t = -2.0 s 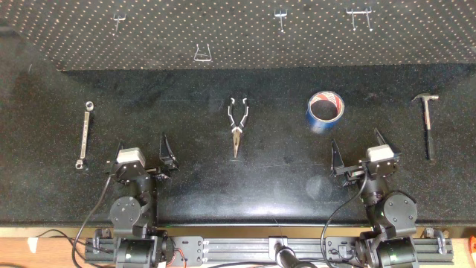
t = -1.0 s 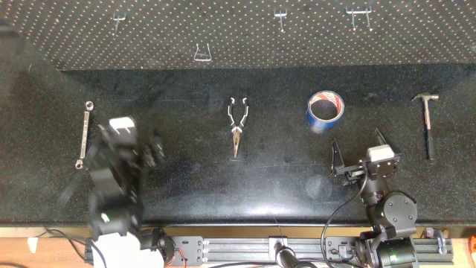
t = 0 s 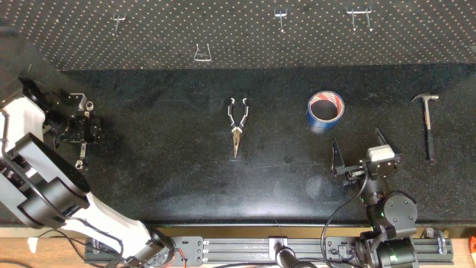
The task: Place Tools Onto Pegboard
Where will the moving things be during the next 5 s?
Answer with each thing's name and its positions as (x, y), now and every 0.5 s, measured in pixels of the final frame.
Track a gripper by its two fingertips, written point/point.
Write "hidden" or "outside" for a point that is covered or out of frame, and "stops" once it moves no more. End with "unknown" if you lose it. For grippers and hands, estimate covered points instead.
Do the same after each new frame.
silver wrench: (85, 136) (84, 121) (83, 107) (120, 71) (117, 74) (116, 73) (122, 63) (128, 53) (132, 45) stops
left gripper: (80, 132)/(95, 132) (80, 123)/(91, 123) (80, 113)/(88, 113) (119, 83)/(126, 83) (117, 85)/(124, 85) (120, 90)/(129, 90) (145, 106)/(165, 107) (170, 123)/(201, 124) (196, 132)/(234, 133) (223, 114)/(253, 113) (224, 114)/(253, 113)

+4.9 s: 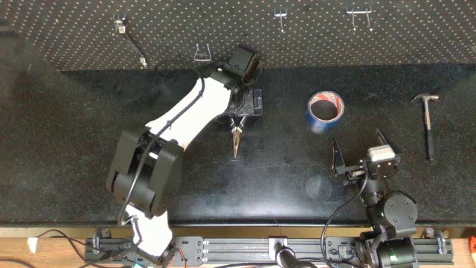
black and white pliers: (237, 125) (237, 125) (237, 125) (237, 125) (237, 125) hidden hidden hidden hidden hidden (209, 51)
left gripper: (224, 114)/(253, 113) (224, 114)/(253, 113) (227, 114)/(249, 113) (229, 114)/(247, 113) (230, 114)/(245, 113) (169, 74)/(185, 74) (192, 50)/(209, 50) (193, 59)/(213, 60) (177, 86)/(204, 89) (160, 114)/(196, 119) (147, 136)/(190, 142)
right gripper: (335, 138)/(378, 128) (335, 138)/(378, 128) (335, 138)/(378, 128) (335, 138)/(378, 128) (335, 138)/(378, 128) (335, 138)/(378, 128) (335, 138)/(378, 128) (335, 138)/(378, 128) (335, 138)/(378, 128) (335, 138)/(378, 128) (329, 133)/(368, 124)

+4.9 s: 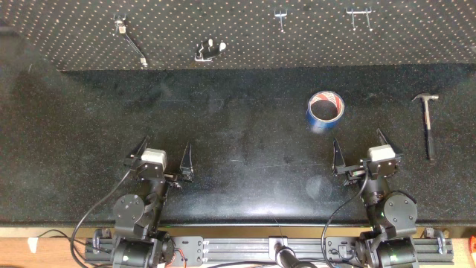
blue tape roll: (324, 111) (324, 111) (308, 81) (292, 46) (288, 40) (283, 33) (280, 28) stops
claw hammer: (428, 125) (428, 125) (428, 125) (428, 125) (428, 125) (428, 125) (428, 125) (428, 125) (428, 125) (426, 125) (410, 105)
right gripper: (335, 138)/(378, 128) (304, 115)/(327, 110) (288, 86)/(303, 82) (271, 52)/(279, 49) (267, 46)/(276, 43) (263, 42)/(276, 39) (268, 70)/(292, 64) (356, 122)/(384, 116) (414, 143)/(440, 139) (420, 140)/(436, 139) (410, 124)/(417, 123)

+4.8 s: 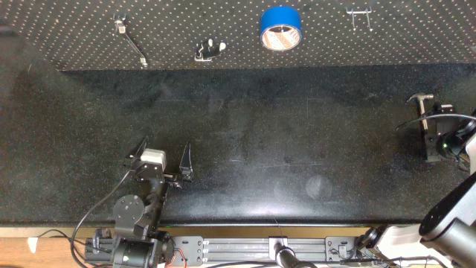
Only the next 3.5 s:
claw hammer: (425, 125) (388, 76) (363, 42) (357, 34) stops
right gripper: (424, 140)/(431, 139) (389, 99)/(396, 98) (360, 79)/(376, 75) (343, 105)/(376, 98) (334, 136)/(376, 127) (335, 137)/(377, 127) stops

